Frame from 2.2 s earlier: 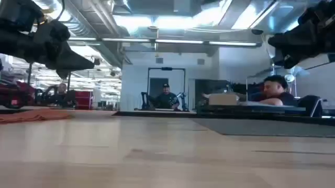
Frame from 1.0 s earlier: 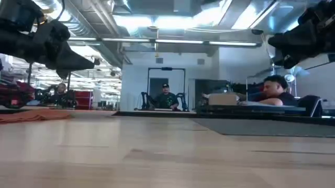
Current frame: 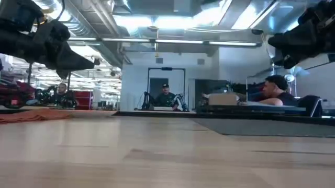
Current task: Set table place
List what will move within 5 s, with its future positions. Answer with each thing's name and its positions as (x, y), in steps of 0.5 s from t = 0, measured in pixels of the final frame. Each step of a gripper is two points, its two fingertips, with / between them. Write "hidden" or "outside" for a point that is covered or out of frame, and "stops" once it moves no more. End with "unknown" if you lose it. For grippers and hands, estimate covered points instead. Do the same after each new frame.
orange cloth napkin: (27, 116) (27, 116) (27, 116) (27, 116) (27, 116) (27, 116) (27, 116) (27, 116) (28, 116) (30, 116) (43, 118)
left gripper: (94, 66)/(93, 65) (94, 66)/(93, 65) (94, 66)/(93, 65) (95, 66)/(94, 65) (97, 60)/(96, 58) (97, 57)/(97, 56) (87, 76)/(88, 75) (57, 97)/(59, 96) (44, 110)/(46, 110) (50, 116)/(52, 116) (62, 116)/(64, 116)

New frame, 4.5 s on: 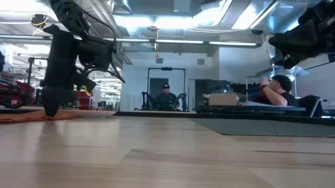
orange cloth napkin: (30, 116) (43, 118) (57, 119) (68, 120) (76, 121) (74, 121) (74, 121) (74, 121) (71, 121) (79, 122) (116, 123)
left gripper: (50, 116)/(52, 116) (62, 116)/(64, 116) (74, 116)/(76, 115) (98, 119)/(100, 118) (127, 111)/(129, 110) (103, 96)/(104, 95) (46, 111)/(49, 110) (20, 115)/(24, 115) (24, 117)/(29, 116) (43, 119)/(48, 117) (83, 123)/(87, 121)

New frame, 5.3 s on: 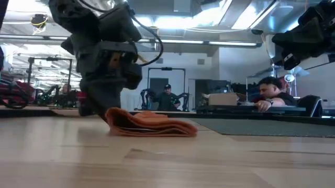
orange cloth napkin: (150, 124) (170, 125) (178, 125) (178, 125) (178, 125) (178, 125) (176, 125) stops
left gripper: (114, 127)/(116, 124) (142, 105)/(142, 103) (146, 96)/(146, 95) (141, 101)/(143, 100) (141, 107)/(143, 106) (140, 114)/(142, 113) (141, 117)/(143, 115) (142, 115)/(144, 114) (144, 112)/(146, 110) (147, 109)/(148, 107) (149, 97)/(150, 96)
right gripper: (272, 39)/(273, 40) (275, 27)/(276, 28) (262, 42)/(263, 43) (242, 63)/(244, 64) (226, 77)/(227, 76) (209, 91)/(211, 89) (209, 109)/(209, 107) (211, 121)/(210, 118) (198, 119)/(197, 115) (186, 116)/(184, 113) (185, 115)/(181, 111)

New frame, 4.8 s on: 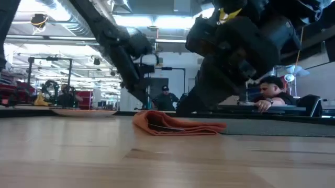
orange cloth napkin: (175, 124) (176, 124) (177, 124) (177, 124) (177, 123) (176, 123) (168, 109) (166, 92) (163, 76) (163, 63) (167, 66)
left gripper: (148, 107)/(149, 105) (150, 83)/(151, 82) (151, 65)/(152, 63) (150, 65)/(151, 64) (149, 66)/(150, 64) (149, 66)/(150, 64) (144, 72)/(146, 70) (147, 84)/(148, 82) (143, 99)/(144, 97) (139, 115)/(141, 113) (140, 121)/(141, 119)
right gripper: (178, 115)/(177, 111) (195, 115)/(188, 112) (210, 120)/(199, 115) (213, 133)/(204, 125) (211, 135)/(206, 129) (210, 135)/(207, 131) (198, 109)/(197, 106) (195, 79)/(194, 76) (193, 44)/(192, 41) (198, 12)/(196, 9) (197, 17)/(196, 13)

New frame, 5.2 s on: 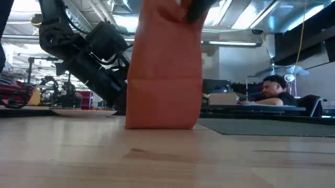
orange cloth napkin: (165, 68) (160, 76) (156, 81) (153, 90) (152, 100) (152, 109) (153, 114) (155, 118) stops
left gripper: (139, 121)/(141, 120) (152, 82)/(153, 80) (135, 36)/(135, 35) (128, 24)/(127, 23) (127, 28)/(126, 27) (127, 28)/(126, 27) (128, 31)/(127, 30) (129, 35)/(128, 33) (131, 71)/(131, 70) (140, 94)/(141, 92) (145, 109)/(146, 107)
right gripper: (189, 22)/(188, 19) (176, 37)/(175, 34) (168, 46)/(167, 43) (162, 61)/(161, 58) (161, 72)/(160, 69) (161, 77)/(159, 75) (164, 89)/(162, 87) (167, 103)/(166, 101) (169, 112)/(167, 109) (169, 117)/(168, 115) (168, 120)/(166, 118)

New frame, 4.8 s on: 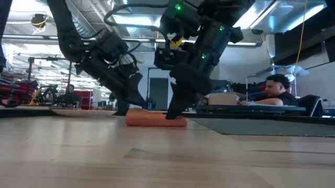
orange cloth napkin: (155, 119) (152, 120) (149, 120) (147, 120) (147, 121) (151, 120) stops
left gripper: (146, 107)/(147, 105) (144, 112)/(145, 110) (151, 94)/(151, 93) (150, 111)/(151, 109) (149, 117)/(151, 115) (151, 110)/(152, 109) (153, 87)/(154, 86) (149, 106)/(150, 104) (148, 114)/(150, 112) (148, 111)/(150, 110) (155, 81)/(156, 80)
right gripper: (169, 120)/(167, 118) (166, 121)/(165, 119) (164, 123)/(162, 121) (162, 124)/(160, 122) (161, 125)/(160, 123) (162, 127)/(161, 125) (161, 123)/(159, 121) (140, 104)/(139, 102) (140, 121)/(139, 119) (135, 115)/(133, 112) (173, 75)/(172, 73)

